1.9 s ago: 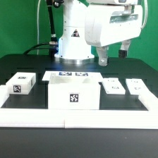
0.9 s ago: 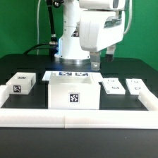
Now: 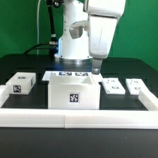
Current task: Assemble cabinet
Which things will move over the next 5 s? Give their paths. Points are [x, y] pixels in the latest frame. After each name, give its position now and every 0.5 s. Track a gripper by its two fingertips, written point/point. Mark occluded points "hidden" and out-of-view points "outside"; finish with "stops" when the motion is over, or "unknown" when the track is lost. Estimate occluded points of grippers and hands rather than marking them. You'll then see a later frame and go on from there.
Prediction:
white cabinet body: [74, 91] [74, 91] [74, 91] [74, 91] [74, 91] [74, 91] [76, 90] [72, 89] [70, 90] [80, 96] [88, 99]
gripper: [95, 73]/[95, 63] [95, 73]/[95, 64] [86, 72]/[85, 63] [84, 75]/[83, 65] [82, 80]/[81, 69] [82, 86]/[82, 74] [82, 82]/[82, 78] [82, 80]/[82, 80] [82, 80]/[82, 79] [88, 85]/[88, 84] [99, 88]/[99, 88]

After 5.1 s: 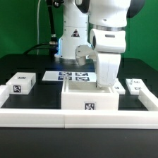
white cabinet body: [90, 99] [109, 100] [123, 100] [127, 100] stops
gripper: [99, 88]/[99, 88] [115, 90]/[115, 89] [129, 91]/[129, 90] [133, 91]/[133, 90] [134, 93]/[131, 88] [136, 97]/[129, 84] [135, 94]/[128, 81] [130, 76]/[124, 68] [129, 77]/[123, 68] [132, 78]/[129, 70] [139, 81]/[137, 73]

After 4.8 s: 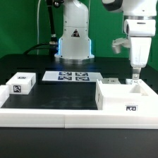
white cabinet door: [137, 87] [137, 87] [137, 87] [138, 86] [139, 86] [137, 79] [130, 77] [128, 75] [129, 76] [128, 76] [129, 78]
gripper: [137, 79]/[135, 71] [140, 85]/[138, 77] [138, 87]/[137, 80] [137, 85]/[136, 83] [137, 84]/[137, 83] [135, 75]/[135, 75] [126, 73]/[126, 72] [126, 73]/[126, 72] [127, 73]/[126, 72] [127, 74]/[127, 73] [126, 75]/[126, 74]

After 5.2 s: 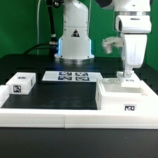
white cabinet door: [129, 79] [129, 80] [131, 83] [134, 86] [136, 90] stops
gripper: [127, 76]/[127, 75] [127, 77]/[127, 76] [130, 81]/[130, 81] [133, 86]/[133, 85] [133, 87]/[133, 86] [133, 88]/[131, 85] [135, 92]/[130, 82] [132, 76]/[127, 68] [127, 67]/[123, 61] [127, 67]/[123, 61] [119, 69]/[115, 63]

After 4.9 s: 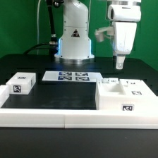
white cabinet door: [114, 86] [114, 86] [114, 86] [114, 86] [113, 86] [112, 83] [110, 72] [108, 71] [109, 73] [109, 76] [110, 76]
gripper: [120, 68]/[116, 62] [117, 77]/[114, 70] [114, 84]/[112, 76] [114, 86]/[112, 77] [113, 82]/[112, 81] [112, 82]/[112, 81] [111, 68]/[111, 68] [108, 66]/[108, 65] [109, 70]/[109, 69] [110, 72]/[110, 71] [110, 72]/[110, 71]

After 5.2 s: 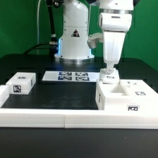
white cabinet door: [110, 76] [109, 75] [110, 74] [110, 73] [110, 75] [110, 76] [110, 76] [109, 78] [110, 79] [112, 83] [115, 89]
gripper: [110, 72]/[110, 71] [110, 71]/[110, 70] [110, 69]/[110, 68] [110, 68]/[110, 68] [110, 71]/[110, 70] [110, 72]/[110, 71] [109, 72]/[109, 71] [109, 73]/[109, 72] [109, 73]/[108, 72] [111, 79]/[111, 78] [114, 85]/[114, 84]

